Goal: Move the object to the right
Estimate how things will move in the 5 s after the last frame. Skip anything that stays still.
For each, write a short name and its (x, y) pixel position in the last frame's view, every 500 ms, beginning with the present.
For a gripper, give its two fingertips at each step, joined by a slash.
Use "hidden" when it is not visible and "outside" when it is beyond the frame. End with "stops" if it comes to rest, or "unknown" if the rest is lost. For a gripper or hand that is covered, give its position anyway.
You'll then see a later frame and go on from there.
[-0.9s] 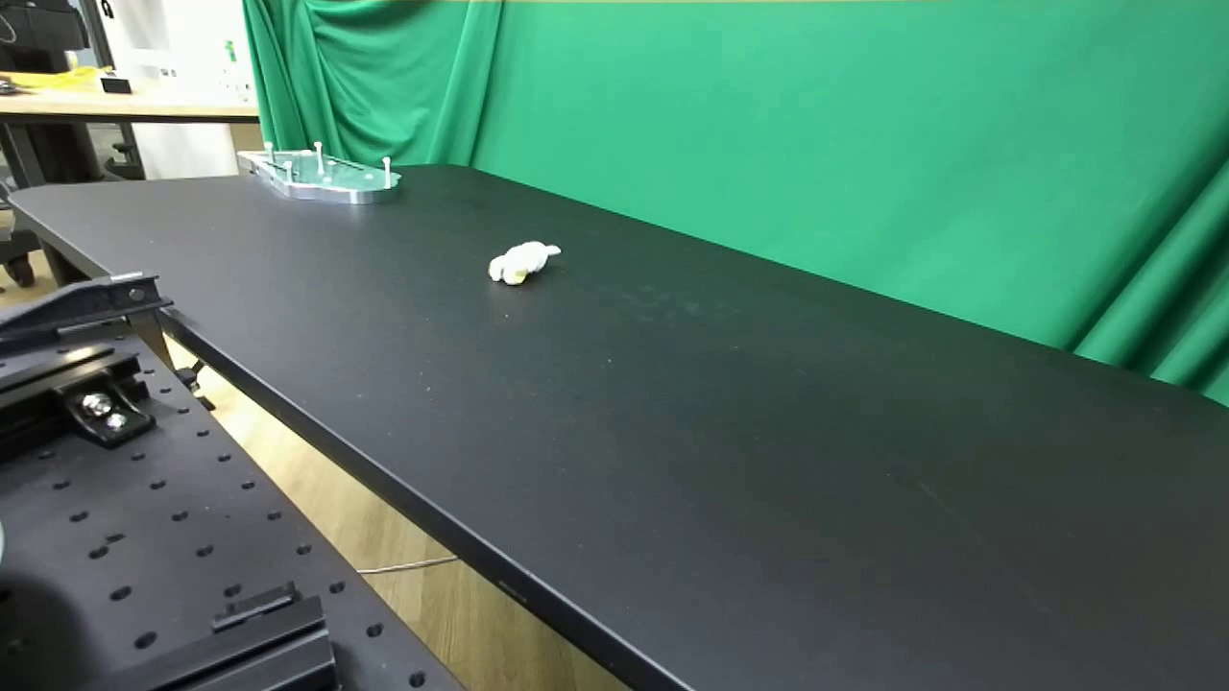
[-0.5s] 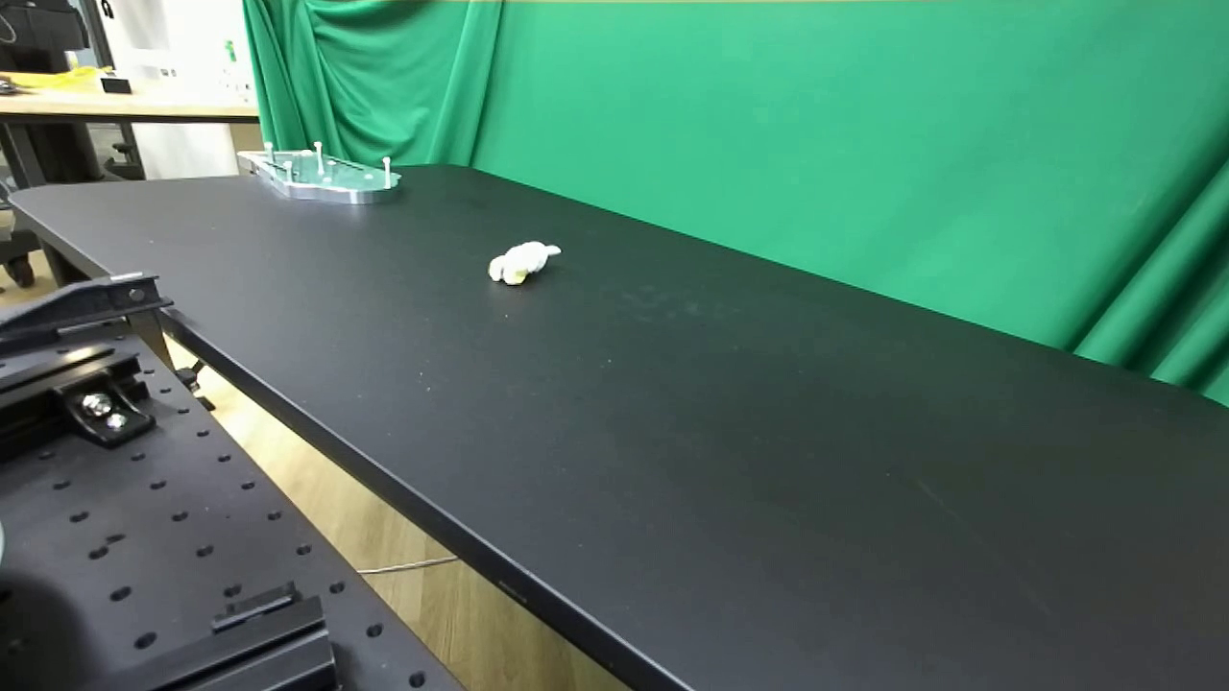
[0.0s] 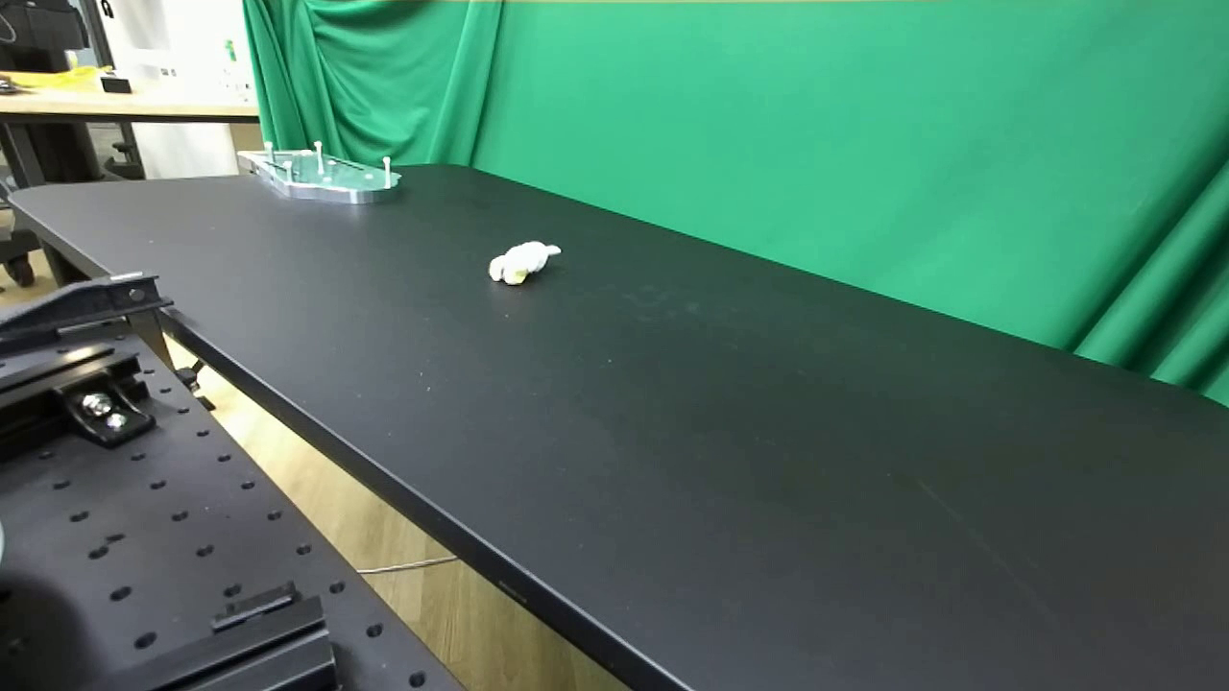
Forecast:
gripper: outside outside outside outside (695, 34)/(568, 20) (609, 124)/(510, 96) (608, 129)/(509, 102) (556, 193)/(469, 163) (580, 229)/(504, 207) (561, 243)/(492, 221) (547, 263)/(483, 240)

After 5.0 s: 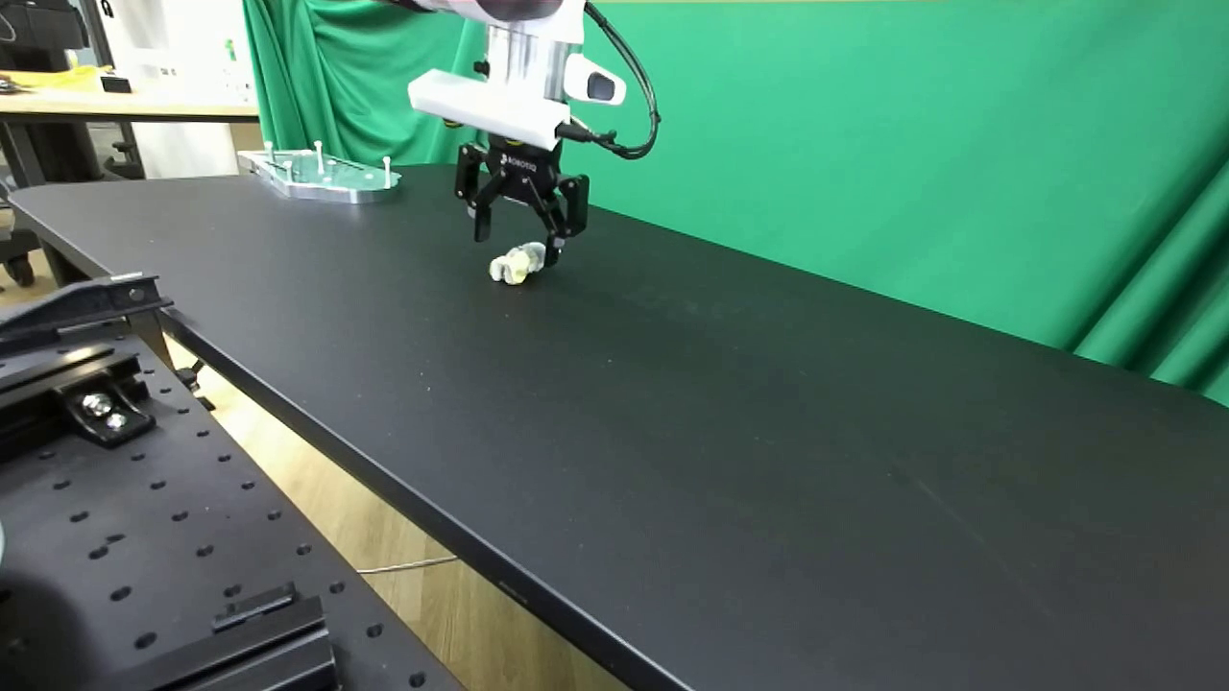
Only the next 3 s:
small white plush toy: (520, 263) (519, 263) (548, 247) (592, 247) (644, 279) (648, 313) (651, 346)
gripper: (547, 263)/(483, 240) (530, 278)/(499, 265) (538, 266)/(512, 256) (606, 251)/(578, 241) (659, 302)/(630, 289) (673, 349)/(641, 334) (682, 365)/(626, 336)

